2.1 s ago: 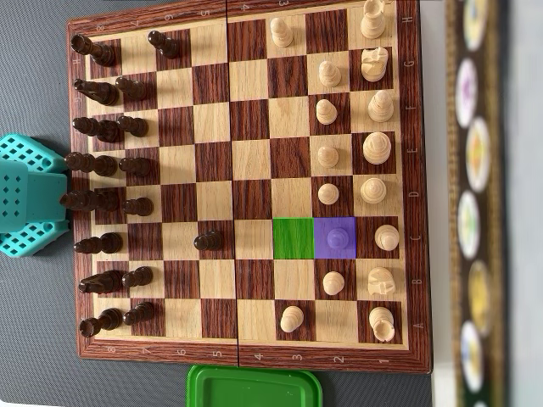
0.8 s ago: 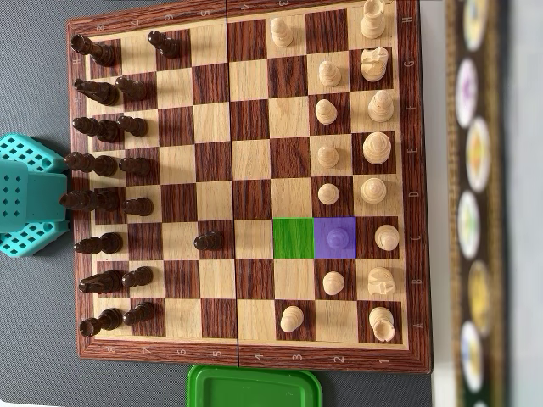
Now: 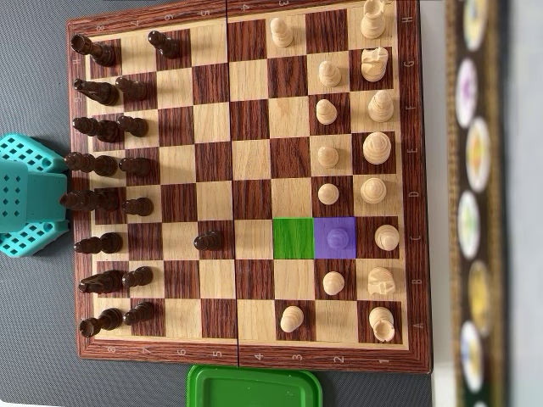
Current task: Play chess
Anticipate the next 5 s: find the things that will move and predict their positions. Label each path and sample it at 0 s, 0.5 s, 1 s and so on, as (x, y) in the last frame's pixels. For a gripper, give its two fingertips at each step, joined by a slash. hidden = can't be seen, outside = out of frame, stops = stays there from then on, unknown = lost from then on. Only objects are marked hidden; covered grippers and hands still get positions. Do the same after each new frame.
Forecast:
gripper: outside outside outside (9, 188)/(9, 188) (110, 206)/(110, 206) (112, 212)/(112, 212) (123, 213)/(123, 213) (153, 216)/(153, 216) (170, 228)/(170, 228) (177, 230)/(177, 230) (203, 233)/(203, 233)

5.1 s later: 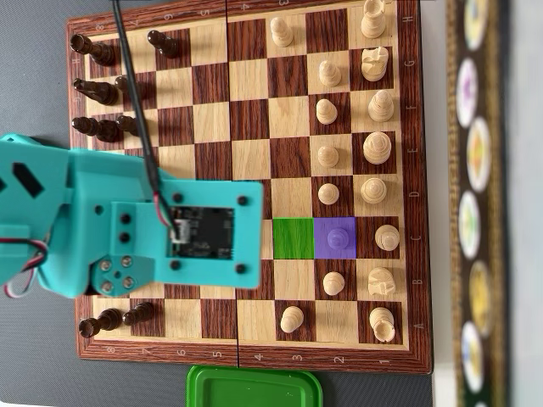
gripper: (209, 234)/(209, 234) (244, 227)/(244, 227) (271, 221)/(271, 221) (288, 223)/(288, 228) (293, 233)/(292, 239) (317, 239)/(316, 246) (324, 242)/(322, 259) (335, 244)/(333, 261) (334, 254)/(331, 271) (333, 254)/(332, 257) (320, 256)/(320, 259)

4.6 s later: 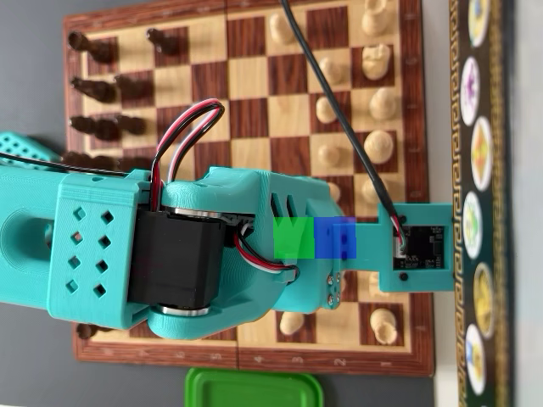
gripper: (333, 254)/(332, 257) (320, 256)/(320, 259) (302, 256)/(302, 259) (283, 254)/(283, 257) (282, 253)/(281, 256) (283, 254)/(283, 257) (284, 253)/(282, 262) (281, 248)/(280, 258) (252, 246)/(252, 246) (211, 242)/(211, 242) (191, 219)/(191, 219)

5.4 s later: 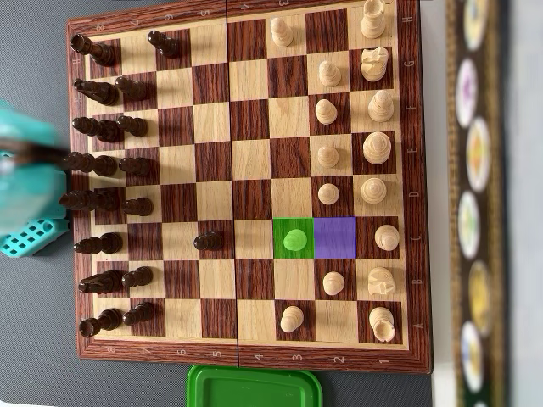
gripper: (98, 154)/(98, 154) outside outside outside outside outside stops

